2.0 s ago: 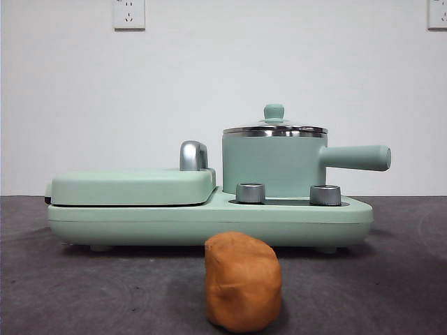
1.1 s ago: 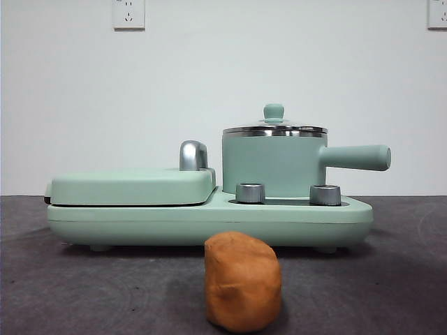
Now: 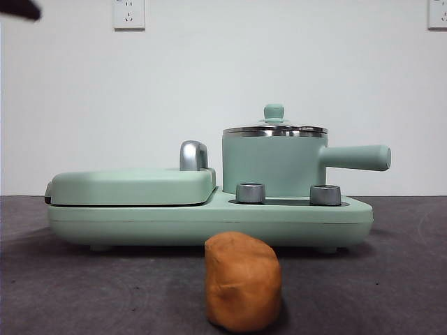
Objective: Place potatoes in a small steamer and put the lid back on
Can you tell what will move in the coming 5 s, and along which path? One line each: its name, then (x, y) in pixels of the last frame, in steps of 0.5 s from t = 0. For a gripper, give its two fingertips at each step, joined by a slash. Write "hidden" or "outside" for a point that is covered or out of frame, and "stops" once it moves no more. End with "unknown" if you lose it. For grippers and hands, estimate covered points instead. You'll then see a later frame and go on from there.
left gripper: (39, 15)/(59, 0) outside (73, 15)/(103, 0) (108, 37)/(153, 0) (174, 52)/(226, 8) (223, 80)/(275, 55) (250, 102)/(299, 89) (253, 112)/(298, 104) (258, 117)/(295, 112) (260, 120)/(292, 117) (264, 119)/(287, 117)

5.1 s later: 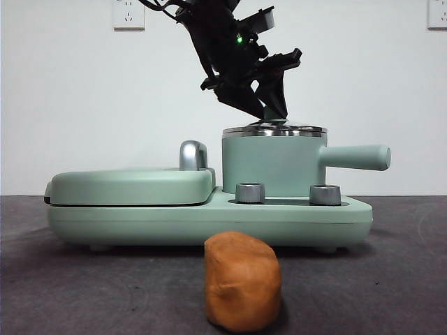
glass lid with green knob: (275, 124) (275, 123) (272, 116) (251, 87) (195, 54) (150, 44) (129, 46) (122, 47) (115, 47) (114, 47) (118, 47)
orange-brown potato: (242, 282) (242, 282) (242, 282) (242, 282) (242, 282) (242, 282) (247, 282) (255, 208) (274, 79) (283, 115) hidden
left gripper: (265, 119)/(286, 117) (267, 119)/(286, 117) (264, 111)/(283, 109) (242, 75)/(262, 73) (188, 37)/(208, 35) (142, 25)/(163, 23) (122, 26)/(143, 25) (114, 27)/(136, 27) (106, 29)/(128, 28) (106, 28)/(127, 27) (109, 27)/(131, 26)
right gripper: outside outside outside outside (332, 24)/(392, 87) (237, 112)/(322, 154) (194, 230)/(279, 235) (216, 218)/(277, 202) (248, 88)/(290, 80) (265, 118)/(296, 115) (264, 142)/(297, 144)

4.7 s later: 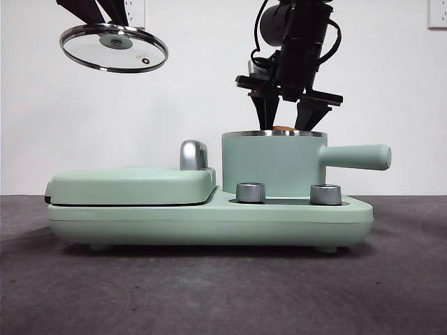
glass lid with green knob: (114, 47) (122, 46) (156, 41) (216, 73) (266, 96) (274, 118) (275, 120) stops
left gripper: (105, 28)/(127, 27) (113, 26)/(135, 26) (146, 21)/(168, 20) (206, 57)/(227, 55) (256, 84)/(277, 82) (264, 112)/(284, 110) (265, 116)/(285, 113) (266, 119)/(286, 117) (263, 121)/(290, 119) (245, 96)/(284, 88) outside
right gripper: (267, 144)/(295, 142) (262, 138)/(300, 143) (277, 16)/(323, 32) outside outside outside outside outside outside outside outside

